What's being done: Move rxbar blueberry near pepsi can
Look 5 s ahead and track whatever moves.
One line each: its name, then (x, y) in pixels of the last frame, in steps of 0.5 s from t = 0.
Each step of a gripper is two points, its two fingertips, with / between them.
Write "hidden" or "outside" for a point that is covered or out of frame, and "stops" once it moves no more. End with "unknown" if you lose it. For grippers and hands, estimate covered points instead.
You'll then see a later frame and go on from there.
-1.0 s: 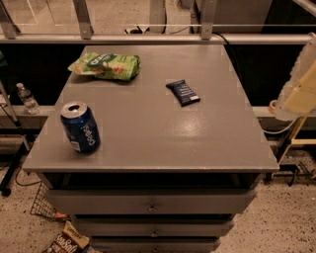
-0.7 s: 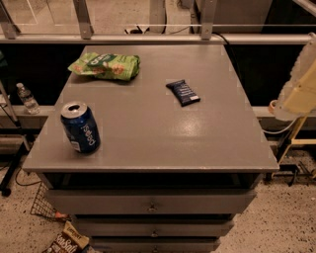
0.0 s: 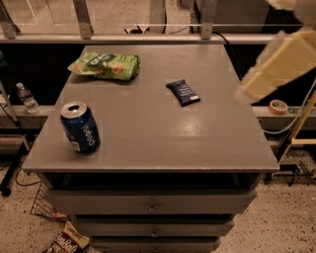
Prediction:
dark blue RXBAR snack bar: (183, 93) (183, 93) (183, 93) (183, 93) (183, 93) (182, 94) (180, 98) (180, 94) (176, 79) (171, 81) (163, 85)
robot gripper with yellow fingers: (240, 97)/(269, 2) (199, 88)/(228, 30) (180, 92)/(209, 49) (169, 96)/(197, 60) (160, 100)/(187, 70) (161, 101)/(177, 80) (165, 96)/(169, 89) (164, 92)/(168, 84) (159, 76)/(162, 69) (154, 79)/(157, 72) (146, 84)/(150, 76)

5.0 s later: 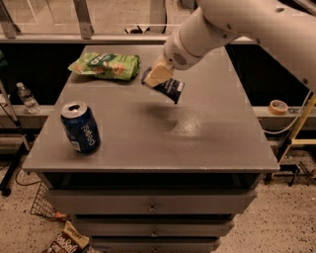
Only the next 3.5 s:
dark blue RXBAR snack bar: (163, 85) (146, 102) (137, 115) (130, 124) (126, 126) (125, 126) (124, 130) (124, 130)
robot gripper with yellow fingers: (146, 84)/(150, 76) (129, 104)/(132, 95) (121, 120)/(122, 110) (116, 130)/(115, 119) (113, 132)/(112, 121) (112, 130)/(111, 120) (115, 137)/(108, 105) (126, 142)/(113, 96)

